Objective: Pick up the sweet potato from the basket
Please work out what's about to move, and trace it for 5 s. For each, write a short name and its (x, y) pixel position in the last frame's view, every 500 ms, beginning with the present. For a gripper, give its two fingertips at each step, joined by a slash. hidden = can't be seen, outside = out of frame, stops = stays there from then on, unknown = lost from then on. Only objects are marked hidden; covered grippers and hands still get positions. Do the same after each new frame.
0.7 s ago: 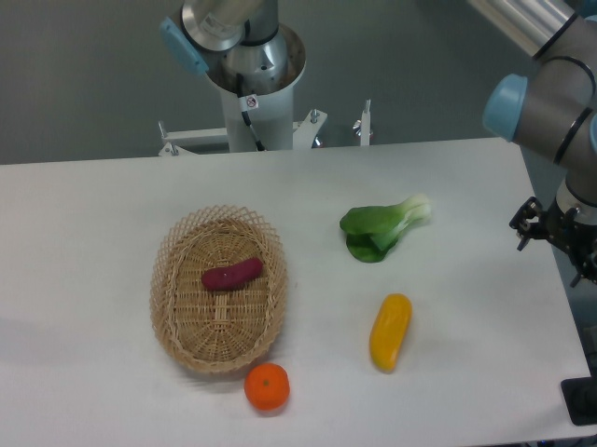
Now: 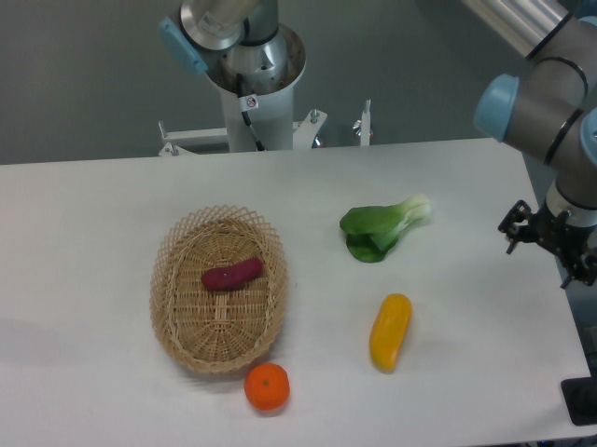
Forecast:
purple sweet potato: (232, 275) (232, 275) (232, 275) (232, 275) (232, 275) (232, 275) (240, 276) (252, 277) (299, 291) (379, 294) (454, 287)
gripper: (565, 282)/(514, 250) (520, 299)/(467, 272) (413, 294)/(366, 265) (289, 293)/(254, 257) (235, 290)/(207, 252) (230, 295)/(203, 258) (219, 286)/(210, 276) (226, 294)/(221, 289) (295, 303)/(288, 299) (374, 316)/(366, 312) (459, 303)/(450, 299)

